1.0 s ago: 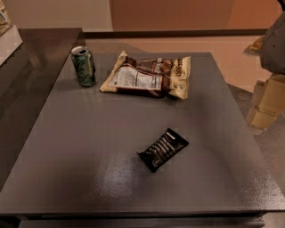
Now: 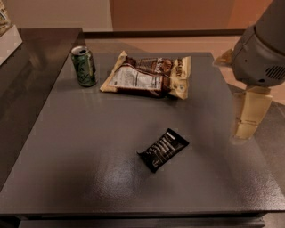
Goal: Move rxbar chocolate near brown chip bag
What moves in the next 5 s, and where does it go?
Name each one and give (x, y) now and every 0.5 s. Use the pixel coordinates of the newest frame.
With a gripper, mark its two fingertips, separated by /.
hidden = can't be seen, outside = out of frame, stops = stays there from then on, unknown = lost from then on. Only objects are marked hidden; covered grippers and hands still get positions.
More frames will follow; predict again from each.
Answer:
black rxbar chocolate bar: (163, 150) (163, 150) (163, 150) (163, 150) (163, 150) (164, 149) (166, 146) (172, 128) (182, 110) (186, 104) (189, 98)
robot gripper with tan fingers: (214, 64)/(238, 141) (188, 80)/(216, 153) (162, 97)/(195, 165) (159, 107)/(190, 168) (157, 117)/(186, 172) (158, 126)/(181, 169) (165, 134)/(175, 152) (172, 118)/(180, 135) (182, 102)/(188, 117) (186, 96)/(191, 111) (190, 91)/(194, 104)

